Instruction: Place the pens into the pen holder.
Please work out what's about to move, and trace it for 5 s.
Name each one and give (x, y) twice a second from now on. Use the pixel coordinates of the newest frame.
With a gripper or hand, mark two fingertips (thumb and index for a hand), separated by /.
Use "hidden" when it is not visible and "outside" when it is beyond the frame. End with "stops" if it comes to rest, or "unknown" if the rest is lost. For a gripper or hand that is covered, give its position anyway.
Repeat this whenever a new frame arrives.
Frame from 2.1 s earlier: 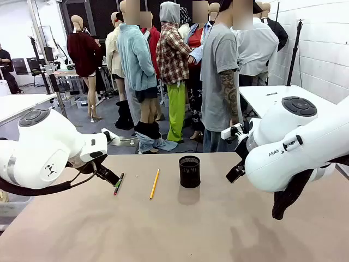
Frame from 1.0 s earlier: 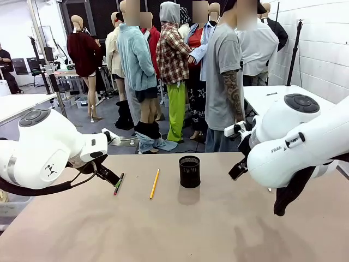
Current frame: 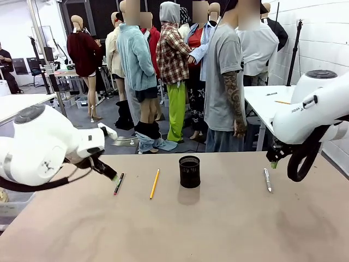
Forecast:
silver and white pen: (268, 180) (268, 180) (268, 180) (268, 180) (268, 180) (268, 180) (268, 180) (268, 180) (269, 180) (260, 168) (237, 139)
gray and white pen: (272, 94) (272, 94) (272, 94) (271, 92) (266, 82) (262, 79) (260, 81) (260, 82) hidden hidden hidden
hand (tattooed) on the left: (245, 133)/(241, 137) (242, 133)/(238, 137) (241, 133)/(237, 137) (242, 130)/(238, 135) (252, 119)/(248, 125) (258, 104)/(255, 111) (261, 90)/(258, 97) (262, 83)/(260, 91) outside outside outside
hand on the right: outside (265, 90)/(273, 91) (266, 91)/(273, 92) (267, 91)/(272, 92) (264, 80)/(268, 83) (261, 78)/(264, 80) (257, 79)/(260, 82) (254, 79)/(258, 82) outside (253, 82)/(255, 86) outside
robot's left gripper: (114, 178)/(97, 168) (66, 137)/(43, 128) (46, 138)/(20, 130) stops
robot's right gripper: (298, 162)/(274, 166) (332, 127)/(304, 131) outside/(339, 93) (311, 134)/(289, 141) (290, 169)/(270, 174) (281, 170)/(260, 174) (282, 173)/(262, 177) (277, 176)/(264, 179) (269, 179)/(266, 180) (266, 178)/(263, 178) (235, 139)/(234, 140)

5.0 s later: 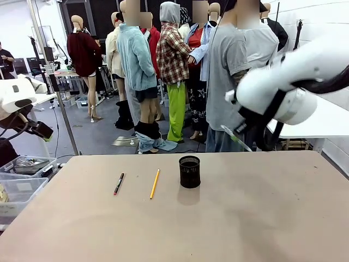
silver and white pen: (237, 139) (202, 107) (193, 109) (187, 123) (181, 139) (179, 148) (183, 159) (186, 166) stops
all-black pen: hidden (297, 115) (297, 115) (297, 115) (297, 115) (297, 115) (295, 114) (291, 113) hidden (262, 82) (262, 81)
hand (tattooed) on the left: outside outside outside outside outside (288, 111)/(292, 111) (291, 114)/(294, 114) (288, 113)/(291, 113) outside (266, 79)/(268, 82) (268, 78)/(270, 82)
hand on the right: outside outside outside outside outside (251, 76)/(255, 79) (256, 76)/(260, 79) (258, 77)/(261, 80) (260, 77)/(264, 81) (263, 76)/(267, 81) (265, 76)/(269, 81)
robot's right gripper: (235, 139)/(234, 140) (194, 103)/(193, 104) (193, 103)/(192, 104) (185, 125)/(185, 126) (177, 139)/(178, 140) (178, 148)/(178, 149) (181, 158)/(181, 159) (189, 152)/(190, 157) (233, 137)/(228, 143) (307, 143)/(295, 148) outside

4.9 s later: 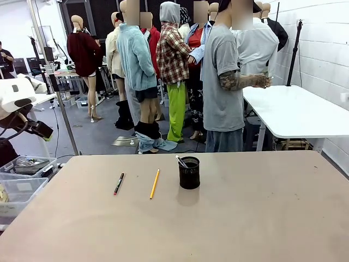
black pen with red end: (119, 184) (119, 184) (119, 184) (119, 184) (119, 184) (119, 184) (119, 184) (118, 184) (118, 184) (115, 180) (111, 172)
orange-yellow pencil: (263, 81) (260, 79) (247, 80) (226, 82) (193, 85) (187, 89) (182, 93) (170, 95) (155, 97) (150, 99) (160, 100)
gray and white pen: (264, 81) (261, 79) (247, 79) (226, 81) (192, 85) (187, 88) (181, 92) (169, 94) (154, 96) (149, 97) (159, 99)
hand (tattooed) on the left: (268, 79)/(271, 82) (265, 77)/(267, 81) (251, 77)/(255, 81) (230, 78)/(234, 82) (196, 81)/(199, 86) (190, 83)/(194, 87) (184, 85)/(189, 89) (172, 87)/(178, 92) (156, 89)/(162, 94) (151, 91)/(156, 96) (162, 92)/(167, 97)
hand on the right: (265, 76)/(269, 81) (265, 75)/(267, 80) (251, 81)/(252, 90) (231, 88)/(230, 99) (202, 89)/(194, 101) (201, 98)/(193, 109) (200, 107)/(192, 116) (197, 112)/(188, 121) (191, 116)/(182, 124) (189, 119)/(181, 126) (195, 119)/(186, 126)
robot's left gripper: (47, 138)/(21, 130) (48, 138)/(22, 130) (51, 141)/(26, 132) (93, 153)/(74, 145) (110, 169)/(93, 163) (113, 170)/(95, 165) (125, 179)/(108, 174) (124, 183)/(107, 179) (121, 185)/(109, 183) (118, 184)/(115, 184) (112, 176)/(110, 176)

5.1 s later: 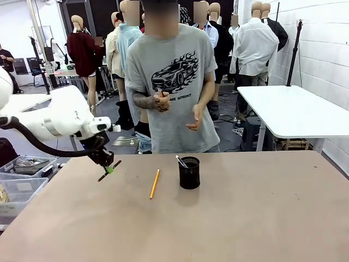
black pen with red end: (110, 171) (127, 166) (144, 161) (136, 151) (76, 125) (77, 118) (116, 125) (142, 130) (169, 134) (188, 143) (192, 147)
orange-yellow pencil: (162, 100) (169, 107) (175, 113) (187, 140) (191, 163) (190, 169) stops
gray and white pen: (161, 99) (167, 105) (173, 110) (186, 135) (191, 161) (191, 169) stops
all-black pen: hidden hidden (174, 113) (185, 139) (188, 162) (188, 169) stops
hand (tattooed) on the left: (164, 93)/(169, 98) (170, 99)/(177, 106) (176, 105)/(185, 115) (189, 130)/(196, 146) (193, 142)/(187, 154) (170, 146)/(158, 152) (154, 149)/(146, 153) (153, 149)/(147, 153) (153, 150)/(148, 154) outside outside
hand on the right: (196, 119)/(187, 126) (203, 121)/(193, 127) (211, 124)/(200, 129) (217, 126)/(205, 130) (219, 129)/(206, 133) (220, 142)/(218, 146) (220, 150)/(225, 154) (218, 150)/(222, 154) (215, 150)/(220, 154) (221, 149)/(225, 154) (225, 149)/(228, 154)
robot's left gripper: (111, 172)/(109, 172) (121, 159)/(120, 158) (141, 162)/(141, 162) (152, 162)/(152, 161) (70, 121)/(71, 120) (67, 121)/(68, 120) (139, 133)/(140, 132) (139, 133)/(139, 132) (166, 138)/(166, 138) (191, 146)/(191, 145) (193, 152)/(194, 151)

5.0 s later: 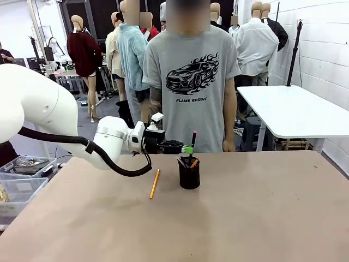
black pen with red end: (192, 147) (190, 153) (188, 172) stops
robot's left gripper: (193, 152)/(194, 151) (191, 154)/(192, 154) (190, 153)/(192, 149) (178, 134)/(178, 128) (146, 129)/(140, 124) (141, 142)/(129, 140) (154, 163)/(141, 163) (161, 176)/(147, 174) (156, 178)/(142, 176) (160, 183)/(146, 179) (158, 185)/(149, 183)

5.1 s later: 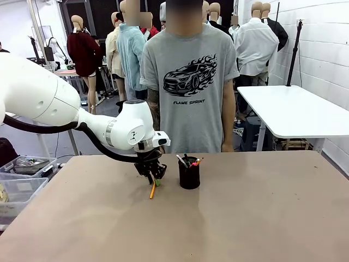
long yellow pencil: (155, 184) (155, 183) (157, 161) (168, 133) (176, 132) (183, 136) (189, 139) (194, 142) (193, 147) (195, 162) (195, 162)
robot's left gripper: (158, 185)/(151, 183) (156, 183)/(155, 183) (160, 164)/(159, 164) (167, 133)/(166, 133) (177, 131)/(177, 131) (180, 134)/(180, 134) (187, 136)/(188, 136) (195, 146)/(195, 146) (193, 146)/(193, 145) (188, 149)/(189, 142) (165, 132)/(165, 127)

